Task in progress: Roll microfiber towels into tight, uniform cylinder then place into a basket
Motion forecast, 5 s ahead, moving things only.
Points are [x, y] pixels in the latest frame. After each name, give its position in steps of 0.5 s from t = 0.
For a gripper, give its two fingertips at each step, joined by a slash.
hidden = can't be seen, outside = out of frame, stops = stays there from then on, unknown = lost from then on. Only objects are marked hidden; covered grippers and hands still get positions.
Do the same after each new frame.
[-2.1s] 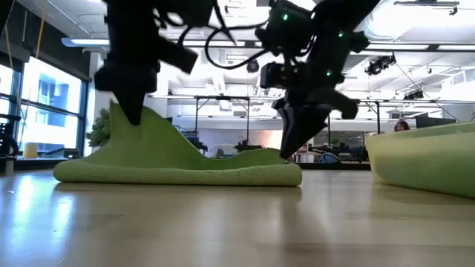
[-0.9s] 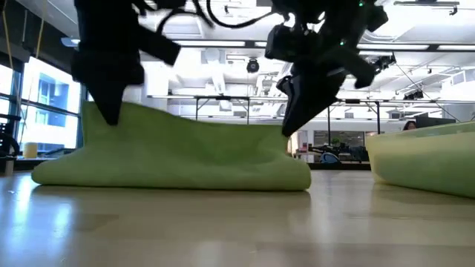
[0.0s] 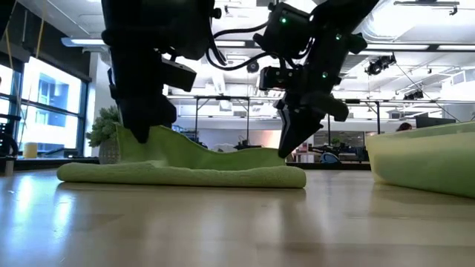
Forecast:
green microfiber towel: [180, 166] [177, 168] [176, 171] [175, 173] [176, 175] [176, 175] [169, 176] [162, 177] [162, 179] [162, 184] [165, 185]
robot's left gripper: [143, 134]/[143, 134] [143, 134]/[143, 134] [130, 135]/[130, 135] [130, 135]/[130, 137] [107, 137]/[109, 144] [104, 153]/[105, 159] [64, 169]/[63, 174] [116, 146]/[114, 150] [92, 170]/[90, 174] [130, 157]/[132, 155] [127, 146]/[121, 147]
robot's right gripper: [281, 156]/[281, 156] [283, 149]/[281, 146] [277, 151]/[274, 148] [278, 176]/[275, 172] [278, 177]/[275, 172] [276, 176]/[274, 172] [273, 175]/[271, 171] [266, 147]/[267, 147] [273, 181]/[273, 177] [261, 167]/[259, 160] [253, 148]/[256, 145]

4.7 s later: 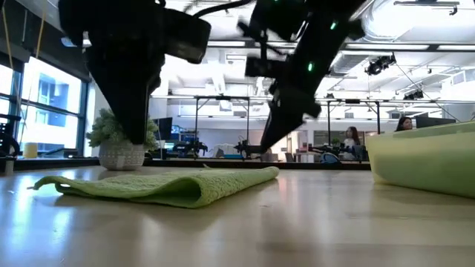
green microfiber towel: [165, 185] [165, 185] [205, 185] [208, 184] [208, 184] [208, 184] [209, 184] [204, 179] [200, 174] [207, 172] [207, 173]
robot's left gripper: [141, 133]/[139, 132] [113, 161]/[107, 163] [162, 160]/[161, 156] [141, 135]/[130, 133] [141, 132]/[101, 143] [155, 142]/[121, 157] [159, 175]/[127, 193] [140, 189]/[136, 191] [146, 138]/[145, 138] [155, 142]/[155, 142] [159, 156]/[158, 156]
robot's right gripper: [264, 148]/[263, 144] [254, 164]/[258, 160] [259, 176]/[257, 169] [293, 124]/[284, 120] [338, 131]/[311, 124] [323, 182]/[290, 161] [305, 202]/[280, 181] [292, 200]/[291, 199] [285, 164]/[285, 164] [270, 157]/[270, 157] [286, 160]/[286, 160]

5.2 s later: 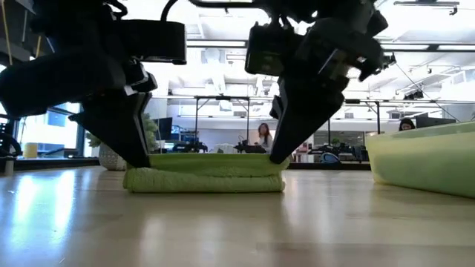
robot's left gripper: [150, 156]/[150, 156] [154, 155]/[154, 156] [158, 158]/[158, 159] [163, 152]/[162, 154] [158, 134]/[147, 139] [162, 164]/[149, 174] [154, 178]/[154, 179] [154, 180]/[154, 181] [143, 173]/[143, 173] [139, 153]/[139, 153] [142, 155]/[143, 155]
robot's right gripper: [275, 159]/[275, 159] [270, 150]/[269, 153] [270, 145]/[265, 145] [274, 175]/[268, 173] [278, 180]/[272, 177] [280, 180]/[273, 178] [284, 161]/[273, 159] [284, 185]/[270, 175] [289, 204]/[282, 198] [301, 177]/[301, 177] [282, 168]/[282, 168]

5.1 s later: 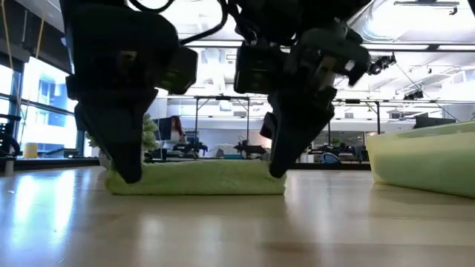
green microfiber towel: [196, 178] [200, 175] [199, 177] [195, 177] [194, 177] [203, 176] [204, 176] [205, 178] stops
robot's left gripper: [139, 167]/[140, 167] [139, 176]/[139, 175] [137, 176]/[138, 176] [136, 176]/[137, 175] [127, 144]/[124, 141] [153, 119]/[142, 120] [159, 144]/[149, 153] [153, 170]/[151, 174] [123, 175]/[123, 174] [133, 184]/[133, 184] [136, 182]/[136, 182]
robot's right gripper: [278, 174]/[278, 174] [301, 152]/[288, 154] [281, 166]/[264, 155] [270, 190]/[263, 184] [277, 192]/[277, 192] [275, 188]/[275, 188] [278, 187]/[278, 187] [278, 187]/[278, 187] [295, 186]/[295, 186] [327, 118]/[310, 122] [300, 152]/[281, 142]

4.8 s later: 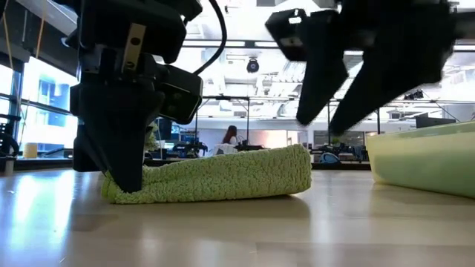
green microfiber towel: [208, 177] [206, 185] [202, 176] [202, 177] [206, 182] [206, 180] [205, 177] [197, 177] [197, 177] [197, 176] [201, 176]
robot's left gripper: [134, 183]/[134, 183] [138, 181]/[138, 181] [140, 159]/[142, 144] [163, 74]/[146, 57] [161, 157]/[141, 165] [149, 189]/[141, 195] [145, 189]/[145, 188] [134, 195]/[134, 195] [138, 189]/[138, 187] [128, 183]/[127, 174] [118, 114]/[105, 91]
robot's right gripper: [327, 124]/[300, 117] [291, 186]/[276, 175] [294, 202]/[279, 193] [292, 203]/[279, 199] [286, 200]/[275, 197] [289, 194]/[276, 191] [296, 119]/[280, 117] [274, 151]/[260, 143] [272, 184]/[255, 168] [278, 184]/[276, 183] [286, 185]/[285, 185]

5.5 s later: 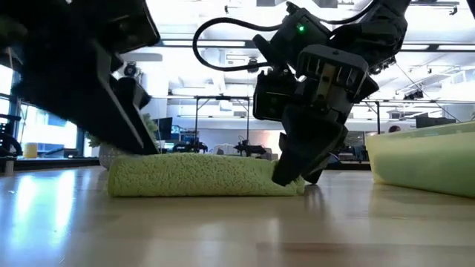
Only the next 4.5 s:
green microfiber towel: [205, 176] [205, 178] [206, 178] [203, 180] [197, 181] [179, 180] [202, 175] [205, 171] [193, 176] [190, 173]
robot's left gripper: [156, 140]/[142, 132] [151, 187]/[132, 193] [149, 189]/[132, 194] [150, 189]/[134, 194] [148, 189]/[128, 194] [161, 169]/[137, 175] [137, 120]/[116, 122] [164, 108]/[156, 113] [158, 162]/[157, 176] [125, 178]/[125, 179]
robot's right gripper: [278, 186]/[278, 186] [278, 162]/[272, 171] [312, 125]/[287, 119] [292, 191]/[269, 174] [269, 191]/[254, 175] [265, 198]/[260, 194] [272, 192]/[272, 192] [262, 172]/[262, 172] [255, 186]/[255, 186] [281, 129]/[267, 139]

